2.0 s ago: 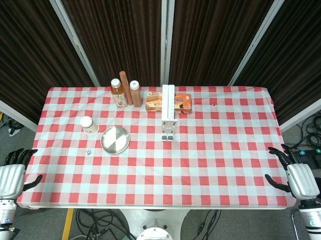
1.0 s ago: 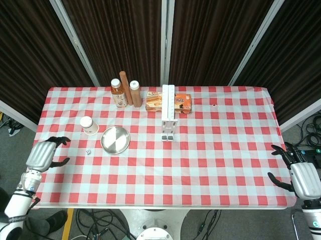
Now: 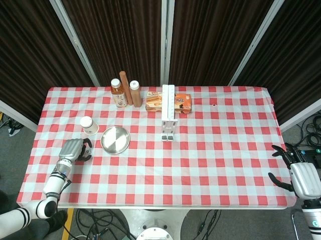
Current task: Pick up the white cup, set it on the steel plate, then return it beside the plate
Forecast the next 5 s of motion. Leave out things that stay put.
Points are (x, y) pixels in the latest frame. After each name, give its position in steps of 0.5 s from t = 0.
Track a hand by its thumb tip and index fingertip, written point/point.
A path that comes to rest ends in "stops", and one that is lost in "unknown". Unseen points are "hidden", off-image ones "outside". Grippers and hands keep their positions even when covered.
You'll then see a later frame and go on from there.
white paper cup: (89, 125) (89, 125) (89, 125) (89, 125) (89, 125) (89, 125) (89, 125) (89, 125) (89, 125) (96, 127) (108, 131)
small white die: (88, 152) (88, 152) (94, 148) (108, 142) stops
left robot hand: (91, 155)/(91, 147) (90, 155)/(90, 149) (96, 149)/(96, 145) (109, 145)/(110, 138) (102, 142)/(102, 124) (87, 135)/(82, 115) (87, 130)/(81, 112) (95, 132)/(91, 114) (92, 130)/(88, 116) (97, 130)/(93, 118) (109, 136)/(107, 122)

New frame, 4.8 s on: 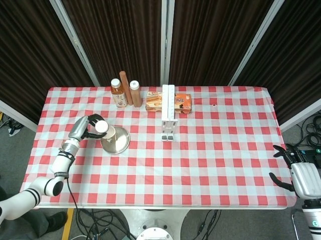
white paper cup: (105, 130) (111, 134) (117, 139) (110, 134) (112, 136) (112, 136) (111, 135) (110, 134) (109, 132) (110, 135) (110, 136)
left robot hand: (106, 134)/(104, 120) (114, 139)/(112, 126) (122, 145)/(122, 132) (112, 139)/(109, 125) (115, 141)/(113, 127) (116, 141)/(113, 128) (113, 139)/(110, 126) (112, 138)/(109, 125) (111, 136)/(108, 123) (113, 140)/(111, 127) (115, 142)/(113, 129)

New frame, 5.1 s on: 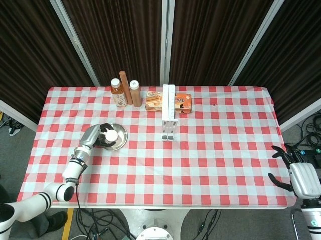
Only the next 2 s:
white paper cup: (110, 136) (98, 132) (86, 132) (80, 137) (80, 137)
left robot hand: (115, 143)/(113, 130) (101, 136)/(97, 123) (88, 136)/(82, 121) (66, 147)/(60, 126) (44, 154)/(36, 131)
right robot hand: (268, 173)/(272, 146) (268, 173)/(272, 146) (268, 174)/(272, 147) (271, 175)/(275, 147) (275, 175)/(279, 148)

